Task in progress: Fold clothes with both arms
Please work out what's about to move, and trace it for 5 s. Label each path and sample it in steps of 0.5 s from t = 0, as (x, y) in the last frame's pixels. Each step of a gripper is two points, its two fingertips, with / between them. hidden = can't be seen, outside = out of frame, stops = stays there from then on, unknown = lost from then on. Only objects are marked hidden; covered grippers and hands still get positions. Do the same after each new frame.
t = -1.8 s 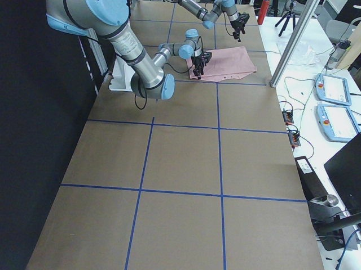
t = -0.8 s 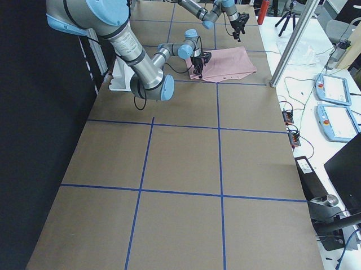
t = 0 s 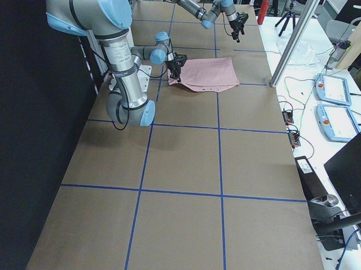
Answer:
pink cloth garment: (206, 74) (204, 75) (202, 76) (201, 77) (201, 77) (201, 77) (201, 77) (200, 77) (196, 78) (191, 78) (191, 79)
robot's left gripper: (242, 37)/(238, 44) (228, 41)/(225, 46) (193, 44)/(191, 47) (168, 56)/(169, 59) (162, 60)/(163, 63) (162, 62)/(163, 64) (163, 63)/(164, 65) (163, 64)/(163, 65) (163, 62)/(163, 62) (162, 50)/(162, 50) (164, 40)/(164, 40)
robot's right gripper: (176, 82)/(176, 82) (171, 82)/(171, 83) (172, 82)/(172, 83) (173, 82)/(173, 82) (173, 82)/(173, 82) (173, 82)/(173, 83) (173, 82)/(173, 83) (173, 82)/(173, 83) (173, 82)/(173, 82) (169, 75)/(168, 75) (165, 73)/(165, 73)

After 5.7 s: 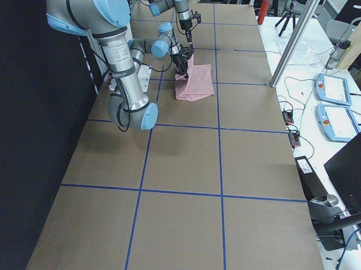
robot's left gripper: (191, 48)/(191, 48) (204, 55)/(204, 55) (214, 51)/(213, 54) (215, 38)/(211, 44) (221, 9)/(214, 16) outside/(210, 0) outside outside stops
robot's right gripper: (187, 78)/(187, 78) (204, 84)/(204, 85) (219, 86)/(218, 92) (224, 86)/(224, 95) (233, 110)/(239, 122) (216, 166)/(222, 182) (197, 190)/(198, 211) (190, 192)/(190, 213) stops

